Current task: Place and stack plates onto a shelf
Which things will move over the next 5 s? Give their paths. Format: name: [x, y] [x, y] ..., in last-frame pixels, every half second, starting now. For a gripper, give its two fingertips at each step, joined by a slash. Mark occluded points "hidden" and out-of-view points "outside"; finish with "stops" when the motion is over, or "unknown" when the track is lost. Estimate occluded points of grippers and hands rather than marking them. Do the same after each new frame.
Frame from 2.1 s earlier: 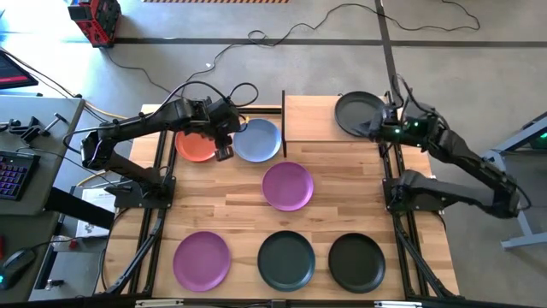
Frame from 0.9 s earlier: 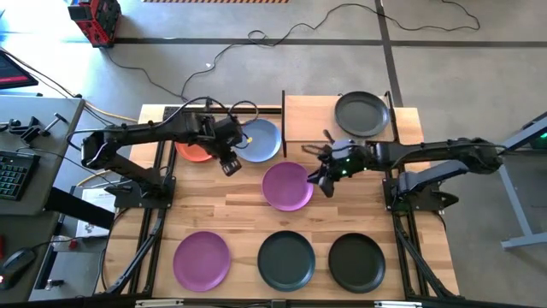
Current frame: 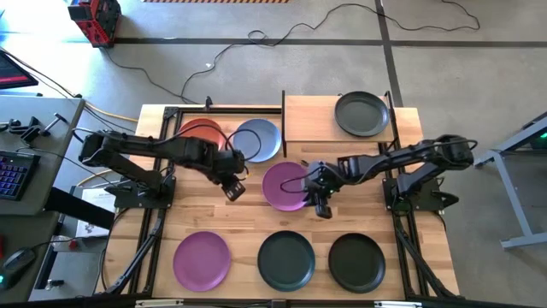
purple plate: [287, 186] [287, 186] [287, 186] [288, 187] [290, 188] [291, 190] [291, 194] [303, 184] [329, 139] [362, 100] [362, 104]
robot's left gripper: [232, 181]/[236, 185] [233, 180]/[236, 184] [234, 179]/[238, 184] [237, 179]/[240, 184] [237, 179]/[241, 183] [237, 178]/[241, 183] [238, 173]/[241, 179] [238, 173]/[241, 179] [238, 172]/[241, 178] [237, 159]/[240, 165] [235, 151]/[239, 156]
robot's right gripper: [304, 207]/[304, 203] [302, 207]/[300, 204] [303, 209]/[301, 205] [304, 209]/[302, 205] [303, 205]/[303, 205] [302, 212]/[302, 212] [296, 214]/[296, 214] [301, 204]/[301, 204] [321, 163]/[321, 163] [355, 116]/[355, 116] [357, 123]/[357, 123]

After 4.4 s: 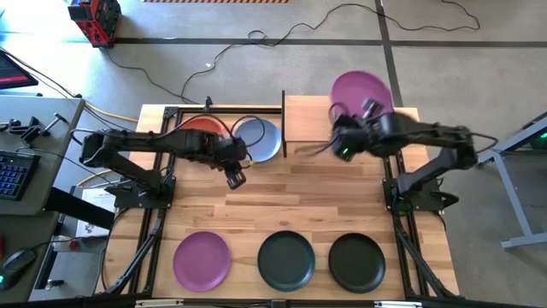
purple plate: [362, 99] [362, 103] [363, 107] [362, 111] stops
robot's left gripper: [238, 162]/[241, 167] [235, 152]/[239, 157] [234, 148]/[238, 153] [234, 147]/[238, 152] [237, 146]/[241, 151] [237, 146]/[241, 151] [227, 150]/[231, 155] [215, 153]/[220, 157] [206, 157]/[210, 161] stops
robot's right gripper: [346, 123]/[346, 123] [358, 120]/[358, 120] [352, 128]/[352, 128] [353, 128]/[353, 128] [356, 132]/[356, 132] [355, 133]/[357, 128] [349, 123]/[352, 117] stops

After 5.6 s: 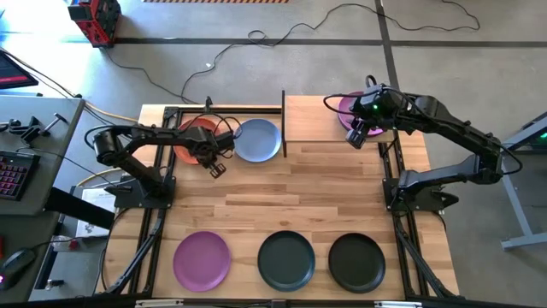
red plate: [197, 141] [196, 144] [199, 143] [207, 142] [215, 141] [225, 147] [237, 150] [249, 153] [255, 158] [257, 161] [259, 163]
robot's left gripper: [207, 161]/[207, 162] [208, 164]/[208, 164] [205, 162]/[205, 162] [207, 165]/[207, 165] [212, 165]/[212, 165] [214, 171]/[214, 171] [223, 175]/[223, 175] [232, 177]/[232, 177] [235, 183]/[235, 183] stops
robot's right gripper: [347, 120]/[350, 115] [345, 122]/[349, 118] [338, 139]/[341, 135] [317, 166]/[319, 161] [293, 195]/[295, 189] [277, 198]/[279, 192] [271, 183]/[273, 177] [275, 168]/[277, 163] [277, 161]/[280, 156] [274, 148]/[277, 145] [274, 130]/[277, 126]

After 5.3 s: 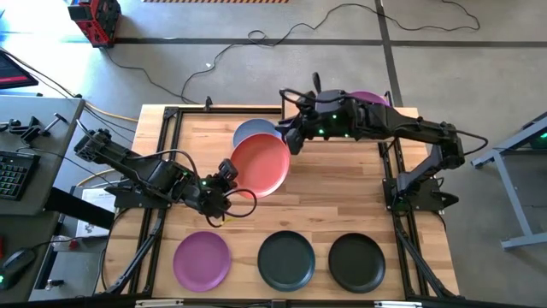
red plate: [260, 165] [259, 165] [260, 168] [259, 170] [256, 169] [256, 166] [256, 163] [258, 162] [262, 161] [273, 162] [285, 157]
robot's left gripper: [236, 184]/[236, 184] [236, 184]/[236, 184] [236, 184]/[236, 184] [235, 184]/[235, 184] [230, 181]/[230, 181] [231, 176]/[231, 176] [232, 174]/[232, 175] [237, 178]/[235, 179] [239, 172]/[235, 177] [235, 161]/[232, 167] [219, 139]/[219, 147]
robot's right gripper: [276, 128]/[279, 124] [286, 137]/[290, 134] [285, 139]/[289, 136] [284, 140]/[288, 137] [283, 144]/[287, 141] [282, 152]/[286, 149] [282, 153]/[283, 153] [285, 154]/[285, 154] [288, 153]/[288, 153] [298, 151]/[298, 151] [308, 143]/[308, 143]

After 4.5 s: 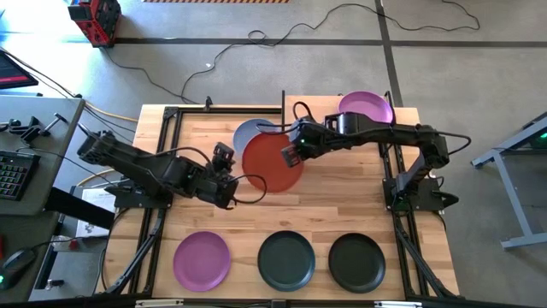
red plate: [273, 162] [285, 157] [301, 144] [324, 123] [347, 111] [368, 103] [367, 104] [366, 105] [365, 107] stops
robot's left gripper: [235, 161]/[232, 167] [219, 139]/[219, 147] [200, 114]/[203, 122] [190, 105]/[194, 112] [185, 98]/[191, 104] [185, 96]/[191, 102] [184, 94]/[189, 101] [183, 94]/[188, 100] [183, 94]/[189, 101] [186, 92]/[191, 98] [190, 95]/[195, 100]
robot's right gripper: [298, 151]/[298, 151] [308, 143]/[308, 143] [321, 130]/[321, 130] [346, 110]/[346, 110] [378, 110]/[378, 110] [390, 114]/[390, 114] [393, 115]/[393, 115] [386, 117]/[386, 117] [385, 117]/[387, 118] [386, 119]/[391, 122] [376, 119]/[380, 121]

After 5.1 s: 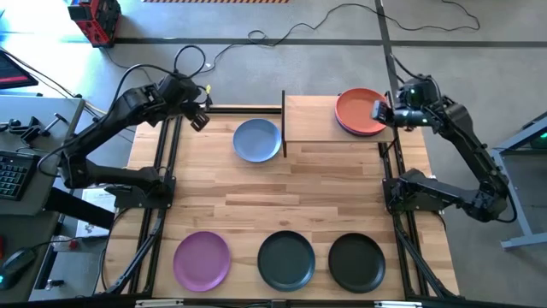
light blue plate: [257, 140] [257, 140] [257, 140] [257, 140] [257, 140] [257, 140] [257, 140] [255, 138] [253, 135] [248, 130] [246, 120]
robot's left gripper: [192, 99]/[198, 104] [216, 121]/[219, 127] [233, 138]/[233, 145] [237, 152]/[236, 159] [241, 155]/[239, 160] [242, 153]/[240, 158] [243, 152]/[241, 157] [243, 152]/[241, 157] [242, 154]/[242, 154] [238, 151]/[238, 151] [233, 141]/[233, 141]
robot's right gripper: [370, 117]/[374, 118] [348, 111]/[350, 109] [344, 109]/[346, 106] [342, 114]/[344, 111] [342, 115]/[345, 112] [342, 115]/[345, 112] [342, 115]/[345, 112] [342, 114]/[345, 112] [342, 114]/[345, 112] [337, 116]/[341, 112] [319, 111]/[323, 107]

